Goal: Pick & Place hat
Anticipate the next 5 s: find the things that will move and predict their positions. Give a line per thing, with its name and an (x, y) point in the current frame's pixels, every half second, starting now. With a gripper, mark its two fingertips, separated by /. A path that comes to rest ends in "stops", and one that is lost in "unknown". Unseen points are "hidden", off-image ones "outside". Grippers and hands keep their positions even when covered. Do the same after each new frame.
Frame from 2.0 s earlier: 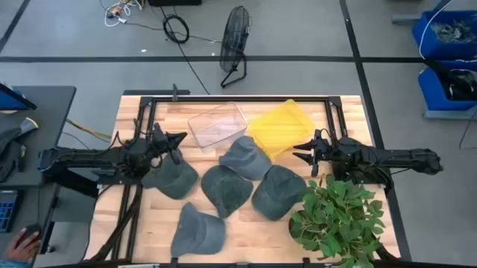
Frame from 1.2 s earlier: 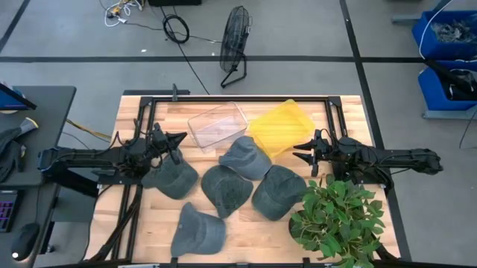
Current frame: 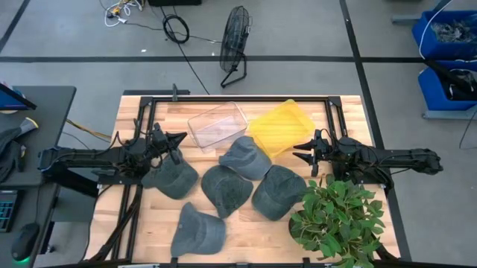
dark grey-green cap: (171, 176) (171, 176) (171, 176) (171, 176) (171, 176) (171, 176) (171, 176) (175, 179) (201, 153) (214, 133) (217, 126)
robot's left gripper: (187, 134)/(187, 134) (187, 134)/(187, 134) (187, 133)/(187, 133) (189, 137)/(189, 137) (187, 132)/(189, 136) (193, 133)/(196, 142) (168, 158)/(174, 163) (177, 167)/(179, 170) (193, 145)/(193, 145) (207, 115)/(207, 115) (207, 116)/(207, 116)

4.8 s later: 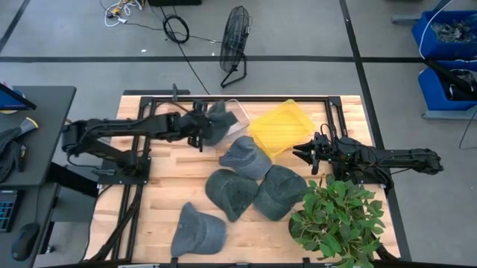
dark grey-green cap: (231, 194) (231, 194) (231, 194) (231, 194) (231, 195) (230, 193) (225, 170) (218, 130) (215, 130) stops
clear plastic container: (221, 124) (216, 127) (213, 129) (213, 130) (213, 130) (213, 130) (213, 130) (213, 130) (213, 130) (211, 131) (209, 132)
robot's left gripper: (209, 118)/(209, 118) (210, 121)/(210, 121) (209, 121)/(208, 126) (225, 149)/(224, 160) (234, 177)/(234, 187) (234, 174)/(235, 181) (230, 170)/(231, 171) (210, 110)/(211, 111) (207, 121)/(208, 122) (203, 121)/(208, 123) (211, 112)/(216, 118)

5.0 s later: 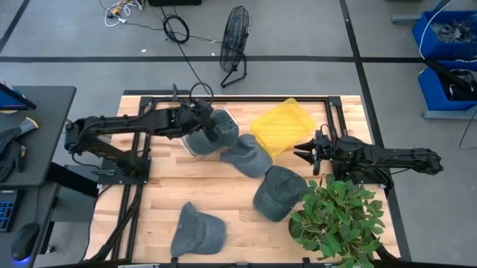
dark grey-green cap: (280, 193) (280, 193) (280, 193) (279, 192) (276, 192) (268, 186) (261, 182) (261, 184) (264, 185) (264, 185) (261, 181)
robot's left gripper: (211, 112)/(216, 118) (215, 109)/(219, 115) (214, 110)/(218, 116) (213, 110)/(218, 116) (213, 111)/(217, 117) (228, 139)/(229, 146) (249, 153)/(248, 161) (261, 166)/(258, 173) (260, 169)/(260, 171) (262, 167)/(259, 178) (264, 170)/(262, 175)
robot's right gripper: (293, 153)/(294, 148) (287, 159)/(286, 153) (286, 181)/(286, 175) (286, 186)/(287, 176) (283, 184)/(283, 183) (266, 167)/(266, 166) (257, 163)/(257, 162) (260, 171)/(260, 170) (263, 174)/(263, 174) stops

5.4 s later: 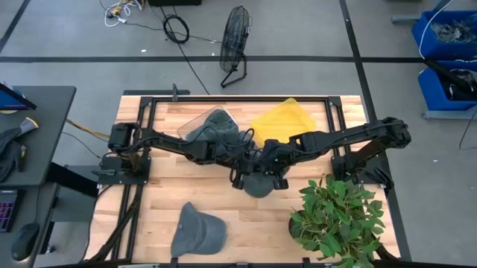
dark grey-green cap: (261, 176) (249, 170) (225, 147) (213, 135) (213, 135) (213, 134) (213, 133) (213, 132) stops
robot's left gripper: (263, 171)/(262, 172) (258, 167)/(258, 167) (221, 135)/(221, 136) (209, 122)/(209, 122) (207, 123)/(206, 127) (205, 113)/(205, 123) (209, 128)/(209, 138) (216, 149)/(215, 158) (205, 141)/(206, 148) (207, 149)/(207, 150) (226, 110)/(226, 110)
robot's right gripper: (264, 171)/(264, 169) (275, 171)/(274, 163) (276, 171)/(275, 163) (273, 171)/(272, 163) (271, 171)/(270, 163) (271, 171)/(270, 163) (271, 171)/(270, 163) (270, 171)/(269, 163) (269, 171)/(268, 163) (268, 171)/(267, 163) (265, 171)/(264, 163)

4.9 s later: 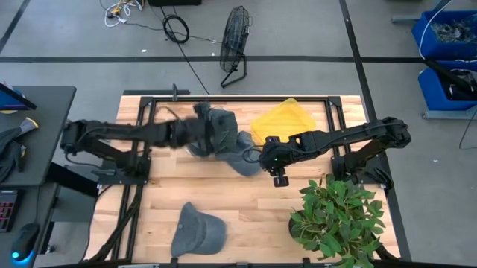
dark grey-green cap: (212, 132) (212, 132) (211, 133) (210, 134) (208, 134) (207, 131) (206, 128) (204, 125) (202, 124) (201, 123) (199, 117)
dark grey-green cap: (212, 129) (212, 129) (211, 130) (210, 132) (208, 131) (208, 128) (207, 124) (205, 121) (203, 119) (202, 118) (200, 113)
clear plastic container: (208, 132) (208, 132) (207, 133) (207, 133) (206, 133) (204, 131) (203, 130) (201, 127) (198, 124) (198, 123) (198, 120)
robot's left gripper: (223, 121)/(223, 121) (224, 98)/(224, 98) (228, 120)/(228, 120) (220, 135)/(220, 135) (214, 141)/(214, 141) (196, 137)/(196, 137) (198, 137)/(198, 137) (196, 132)/(196, 132) (202, 136)/(202, 136) (207, 148)/(207, 148) (202, 135)/(202, 135)
robot's right gripper: (265, 171)/(263, 163) (265, 171)/(263, 163) (264, 171)/(262, 163) (255, 169)/(253, 161) (234, 161)/(233, 161) (222, 145)/(222, 145) (220, 138)/(220, 138) (224, 145)/(224, 145) (223, 133)/(223, 133) (223, 131)/(223, 131) (227, 130)/(227, 130)

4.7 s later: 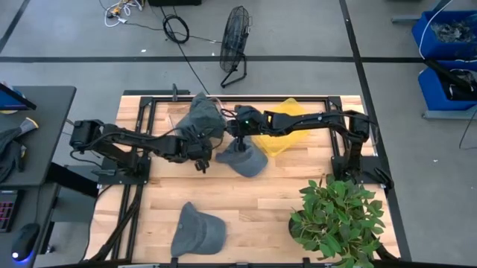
dark grey-green cap: (201, 123) (198, 113) (196, 111) (195, 109) stops
dark grey-green cap: (202, 118) (198, 110) (198, 108) (197, 105) stops
clear plastic container: (198, 123) (198, 118) (197, 115) (196, 113) (196, 111) stops
robot's left gripper: (205, 144)/(205, 144) (200, 130)/(200, 130) (194, 122)/(194, 122) (194, 122)/(194, 123) (196, 129)/(196, 129) (196, 127)/(196, 127) (198, 125)/(198, 125) (205, 122)/(205, 122) (186, 116)/(186, 116) (185, 122)/(185, 122) (188, 120)/(188, 120)
robot's right gripper: (225, 130)/(225, 130) (227, 130)/(227, 130) (215, 112)/(215, 112) (216, 106)/(216, 106) (209, 108)/(209, 108) (207, 106)/(207, 106) (210, 110)/(210, 110) stops

